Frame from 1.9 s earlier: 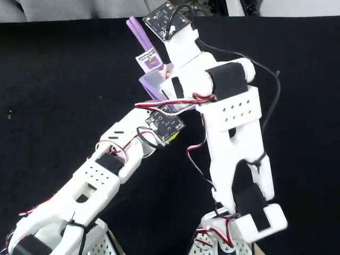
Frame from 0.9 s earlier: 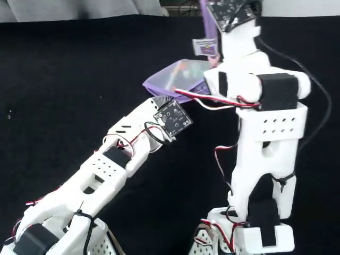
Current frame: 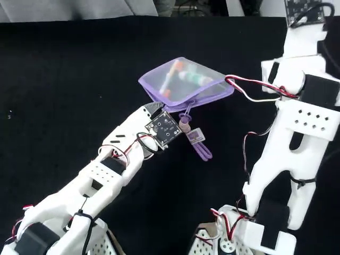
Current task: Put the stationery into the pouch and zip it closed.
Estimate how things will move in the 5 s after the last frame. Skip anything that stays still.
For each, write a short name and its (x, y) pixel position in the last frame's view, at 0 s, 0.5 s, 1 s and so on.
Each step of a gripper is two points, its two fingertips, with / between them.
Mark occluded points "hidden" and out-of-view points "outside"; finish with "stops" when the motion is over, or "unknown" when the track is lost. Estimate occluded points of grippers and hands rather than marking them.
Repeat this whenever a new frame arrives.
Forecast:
clear pouch with purple trim: (185, 84) (183, 78) (177, 66) (175, 62) (181, 62) (181, 65) (181, 67) (187, 77) (184, 76) stops
green and white glue stick: (195, 79) (193, 72) (184, 61) (180, 57) (183, 59) (183, 62) (183, 65) (187, 72) (184, 73) stops
yellow pencil: hidden hidden (188, 58) (183, 55) (185, 56) (186, 60) (184, 63) (188, 70) (186, 70) stops
left gripper: (163, 103)/(165, 105) (160, 96)/(164, 99) (156, 86)/(160, 88) (156, 86)/(161, 88) (162, 89)/(167, 92) (163, 93)/(168, 95) (165, 98)/(171, 99) (168, 106)/(174, 108) stops
right gripper: (275, 70)/(280, 70) (227, 80)/(244, 77) (201, 96)/(229, 90) (176, 109)/(191, 99) (174, 106)/(190, 97) (174, 106)/(191, 98) (176, 106)/(192, 97) (181, 104)/(200, 97) (178, 105)/(196, 98) (179, 107)/(193, 102) (180, 108)/(185, 106)

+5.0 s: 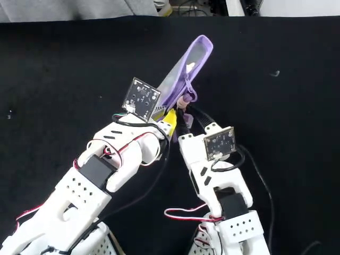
clear pouch with purple trim: (183, 76) (183, 76) (184, 77) (184, 78) (184, 78) (184, 78) (184, 78) (187, 80) (191, 83) (195, 85) (198, 87)
green and white glue stick: (183, 73) (183, 73) (184, 73) (184, 74) (184, 74) (184, 74) (184, 74) (185, 78) (185, 83) (187, 85) (190, 86)
right gripper: (180, 108)/(185, 106) (215, 91)/(221, 89) (224, 82)/(230, 82) (205, 91)/(232, 87) (186, 98)/(211, 89) (191, 94)/(206, 91) (193, 92)/(205, 91) (210, 86)/(220, 83) (227, 80)/(234, 76) (243, 74)/(249, 70) (258, 68)/(264, 65)

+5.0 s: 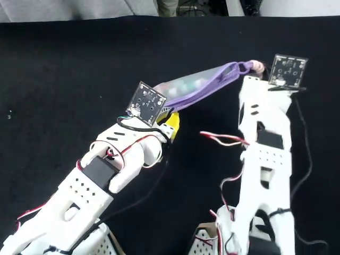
clear pouch with purple trim: (198, 87) (206, 87) (219, 107) (188, 109) (157, 118) (150, 122) stops
green and white glue stick: (190, 86) (201, 84) (216, 95) (180, 97) (152, 107) (149, 111) stops
white pen: hidden (181, 95) (195, 113) (164, 118) (135, 127) (131, 127) stops
orange and black marker: hidden (187, 92) (205, 111) (171, 116) (144, 125) (140, 126) stops
yellow pencil: hidden hidden (215, 89) (178, 91) (151, 100) (145, 105) stops
left gripper: (172, 108)/(177, 112) (164, 107)/(169, 110) (160, 103)/(164, 104) (151, 95)/(154, 97) (143, 89)/(147, 90) (141, 88)/(145, 89) (122, 89)/(126, 89) (100, 106)/(104, 107) (93, 124)/(97, 124) (90, 140)/(94, 140) (88, 154)/(91, 153)
right gripper: (258, 68)/(264, 65) (279, 70)/(285, 69) (283, 73)/(288, 72) (239, 72)/(245, 71) (208, 84)/(213, 83) (204, 90)/(214, 87) (237, 87)/(249, 86) (250, 95)/(260, 95) (252, 116)/(260, 116) (253, 140)/(259, 140) (252, 159)/(257, 159)

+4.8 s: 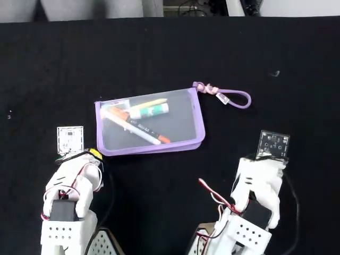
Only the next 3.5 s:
left gripper: (88, 150)/(92, 149) (87, 159)/(90, 158) (86, 166)/(89, 165) stops
right gripper: (253, 154)/(259, 154) (250, 166)/(254, 167) (246, 176)/(251, 177) stops

